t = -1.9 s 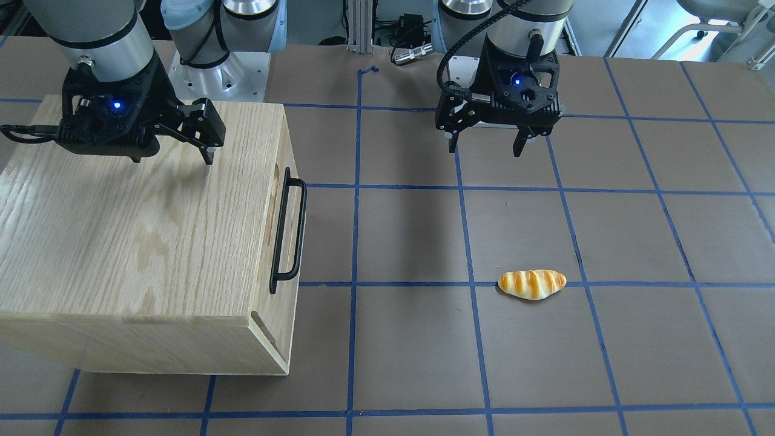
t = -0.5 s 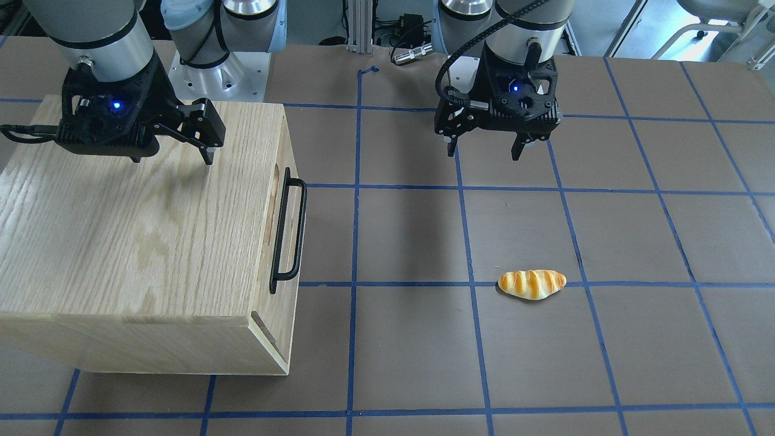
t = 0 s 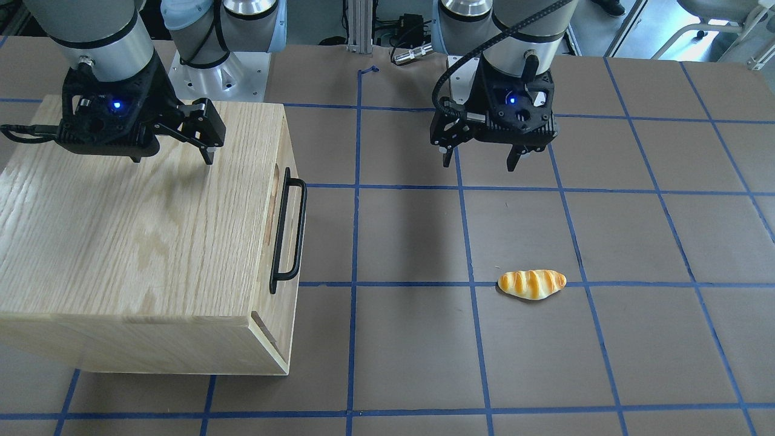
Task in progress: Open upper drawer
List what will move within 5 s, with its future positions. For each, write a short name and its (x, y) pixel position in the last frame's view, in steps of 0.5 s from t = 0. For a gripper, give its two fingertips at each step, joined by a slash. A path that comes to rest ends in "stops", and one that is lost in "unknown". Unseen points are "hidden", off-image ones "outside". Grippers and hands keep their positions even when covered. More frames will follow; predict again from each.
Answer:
robot's left gripper: (495, 175)/(437, 171) (436, 203)/(381, 199) (381, 222)/(328, 218) (362, 227)/(310, 225) (360, 227)/(308, 224) (360, 223)/(308, 221) (357, 220)/(305, 216) (355, 221)/(303, 218) (349, 223)/(298, 220) (353, 228)/(302, 223) (362, 227)/(311, 221)

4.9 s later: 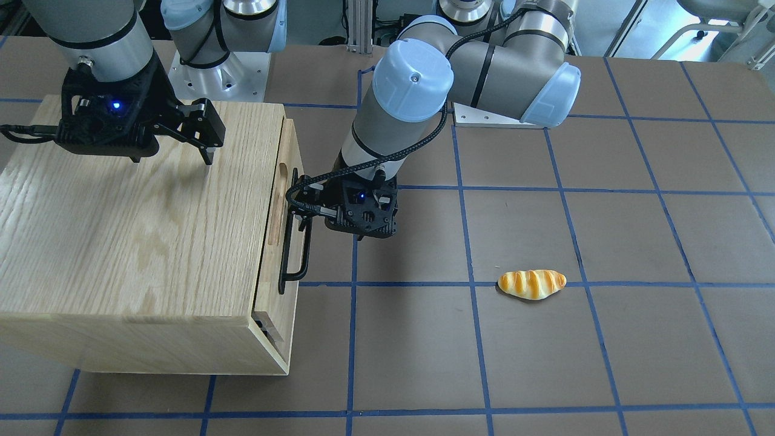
wooden upper drawer with black handle: (168, 230) (177, 230) (185, 230) (197, 230) (209, 230) (227, 230) (247, 230) (266, 230) (270, 230) stops
robot's left gripper: (360, 228)/(309, 222) (372, 230)/(320, 223) (379, 232)/(327, 225) (391, 236)/(340, 229) (405, 236)/(353, 228) (425, 236)/(374, 229) (442, 236)/(391, 229) (456, 235)/(405, 229) (460, 230)/(408, 224) (463, 224)/(411, 218) (501, 190)/(447, 180)

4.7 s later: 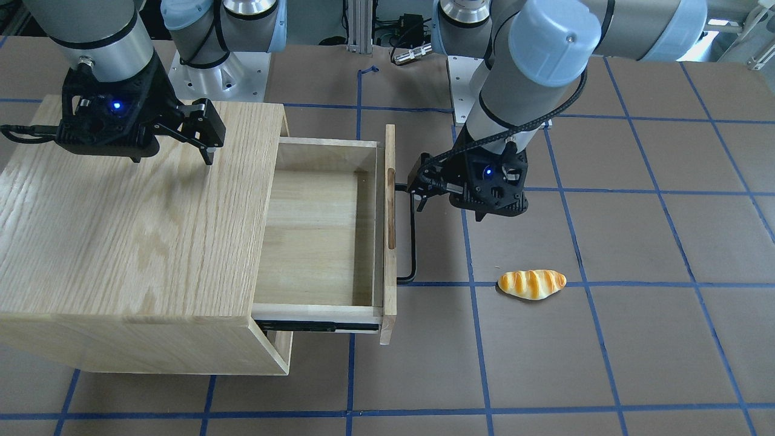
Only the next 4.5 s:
robot's left gripper: (475, 211)/(422, 204) (538, 166)/(482, 155) (572, 134)/(511, 126) (573, 135)/(512, 131) (573, 132)/(512, 130) (572, 134)/(511, 132) (568, 141)/(507, 139) (566, 144)/(505, 141) (561, 143)/(500, 139) (559, 144)/(498, 139)

